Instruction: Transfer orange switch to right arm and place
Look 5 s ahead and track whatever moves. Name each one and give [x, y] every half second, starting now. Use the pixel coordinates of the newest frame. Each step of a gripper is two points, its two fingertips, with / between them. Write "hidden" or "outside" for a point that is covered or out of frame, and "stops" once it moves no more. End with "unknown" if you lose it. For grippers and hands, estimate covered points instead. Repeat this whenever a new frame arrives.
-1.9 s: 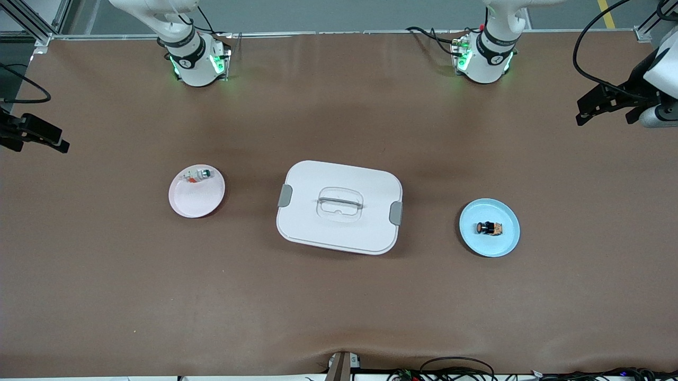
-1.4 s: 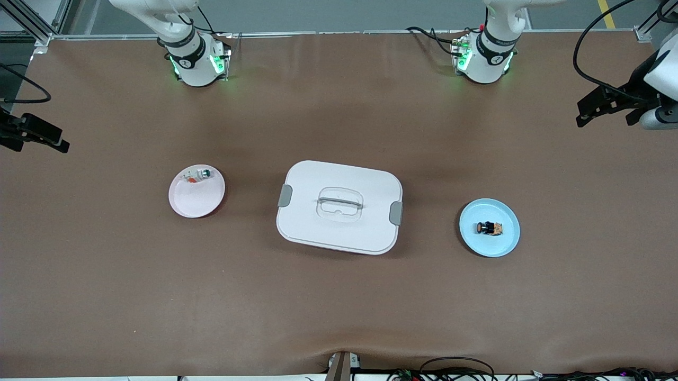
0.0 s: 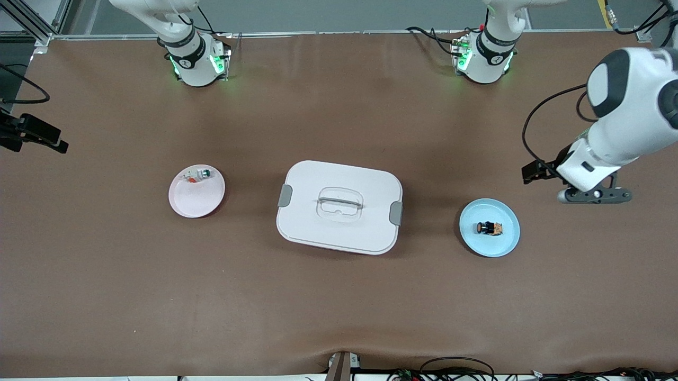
orange and black switch: [489, 229] [489, 229] [489, 229] [489, 229] [489, 229] [489, 229] [489, 228] [489, 226] [482, 216] [452, 196] [392, 169]
robot's left gripper: [525, 182]/[561, 182] [507, 198]/[540, 199] [496, 212]/[527, 213] [488, 221]/[518, 222] [482, 225]/[510, 226] [479, 226]/[506, 227] [477, 228]/[503, 229] [479, 231]/[499, 232] [477, 220]/[500, 220] [443, 199]/[465, 191] [383, 180]/[400, 162]

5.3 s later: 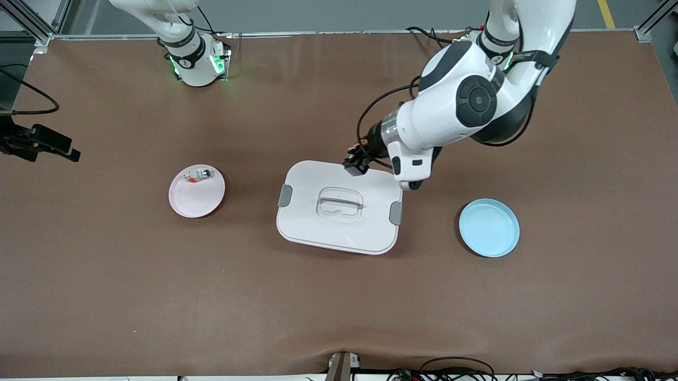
orange and black switch: [354, 151] [337, 151] [320, 151] [305, 151] [302, 150] [302, 150] [302, 150] [301, 151] [299, 156] [277, 170] [217, 181]
robot's left gripper: [347, 165]/[362, 144] [314, 172]/[321, 147] [304, 171]/[308, 145] [300, 170]/[303, 144] [299, 170]/[302, 144] [297, 168]/[301, 142] [297, 168]/[301, 142] [297, 168]/[301, 142] [309, 174]/[316, 140] [371, 178]/[386, 145] [462, 186]/[490, 162]
robot's right gripper: [37, 157]/[77, 157] [107, 158]/[132, 153] [197, 148]/[217, 142] [250, 137]/[272, 127] [277, 155]/[299, 146] [287, 157]/[308, 149] [295, 157]/[314, 149] [305, 157]/[313, 154] [308, 157]/[316, 154] [282, 168]/[292, 162] [215, 182]/[224, 173]

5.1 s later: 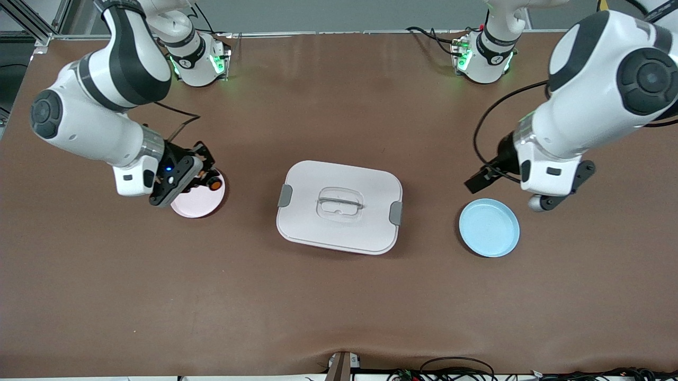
orange and black switch: [211, 182] [178, 191] [176, 194] [184, 194] [190, 194] [196, 193] stops
robot's left gripper: [470, 185]/[499, 163] [522, 180]/[562, 172] [565, 176]/[608, 172] [575, 162]/[621, 158] [569, 135]/[616, 131] stops
robot's right gripper: [208, 183]/[217, 174] [166, 194]/[171, 183] [171, 202]/[174, 191] [180, 201]/[182, 191] [178, 201]/[180, 192] [192, 199]/[193, 190] [198, 199]/[199, 189] [194, 207]/[199, 182] [185, 206]/[189, 178] [160, 188]/[176, 160] [129, 178]/[162, 159]

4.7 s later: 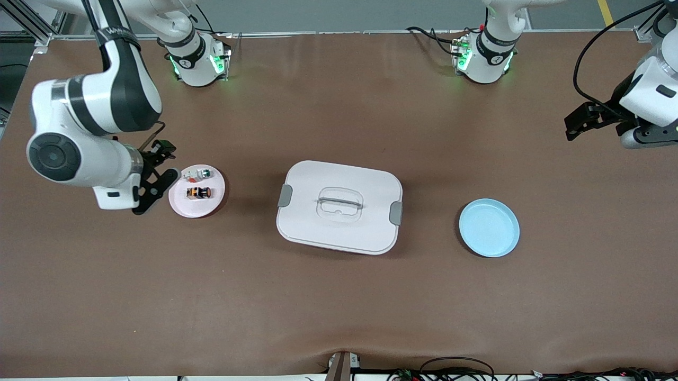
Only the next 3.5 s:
robot's right gripper: [147, 182]/[171, 156] [117, 170]/[155, 157] [62, 159]/[106, 154] [52, 154]/[98, 154] [52, 154]/[97, 154] [53, 149]/[95, 150] [48, 144]/[89, 146] [46, 142]/[87, 144]

